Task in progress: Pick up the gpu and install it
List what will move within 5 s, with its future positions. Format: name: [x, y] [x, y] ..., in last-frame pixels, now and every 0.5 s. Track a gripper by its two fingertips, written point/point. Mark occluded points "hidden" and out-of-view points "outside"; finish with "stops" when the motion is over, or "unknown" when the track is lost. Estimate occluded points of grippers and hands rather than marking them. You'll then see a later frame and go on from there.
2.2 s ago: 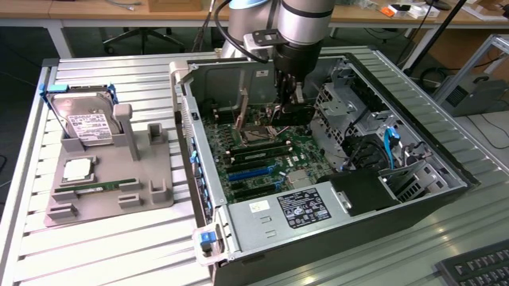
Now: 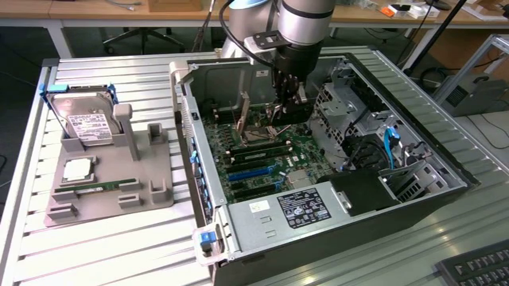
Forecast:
graphics card: [274, 116] [274, 116] [274, 116] [275, 117] [275, 119] [276, 121] [277, 122] [278, 124] stops
gripper: [296, 111]/[299, 116] [296, 110]/[299, 116] [296, 110]/[299, 116] [296, 111]/[299, 117] [297, 113]/[300, 118] [298, 114]/[301, 120] [299, 116]/[302, 121] [299, 117]/[303, 123] stops

